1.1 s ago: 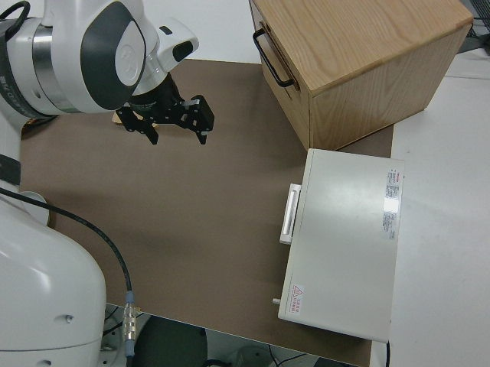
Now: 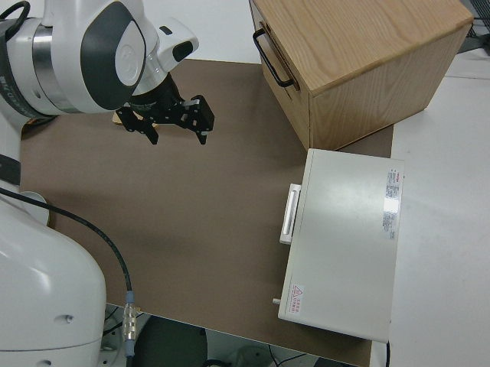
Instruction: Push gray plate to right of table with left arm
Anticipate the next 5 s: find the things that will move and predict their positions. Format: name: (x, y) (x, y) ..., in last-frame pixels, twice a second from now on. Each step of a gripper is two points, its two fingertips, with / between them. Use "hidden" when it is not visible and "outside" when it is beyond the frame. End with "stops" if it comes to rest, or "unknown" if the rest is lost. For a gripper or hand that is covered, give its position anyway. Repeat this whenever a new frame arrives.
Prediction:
gray plate: (24, 216) (24, 216) (24, 216) (24, 216) (24, 216) (24, 216) (24, 216) (23, 215) (23, 213) (23, 211) (34, 207)

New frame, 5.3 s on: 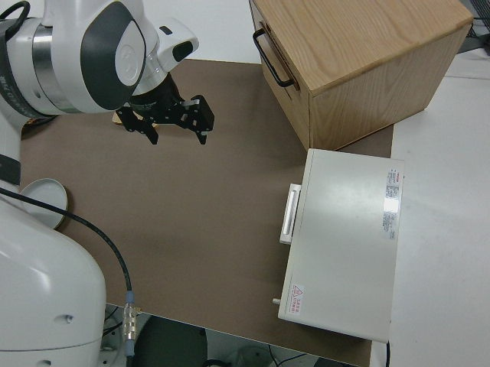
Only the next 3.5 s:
gray plate: (41, 206) (89, 202) (117, 201) (133, 201) (149, 200) (154, 200) stops
left gripper: (17, 217)/(21, 208) (64, 214)/(67, 205) (85, 213)/(94, 202) (93, 212)/(112, 200) (101, 212)/(129, 199) (63, 190)/(92, 178) (9, 160)/(35, 151) outside

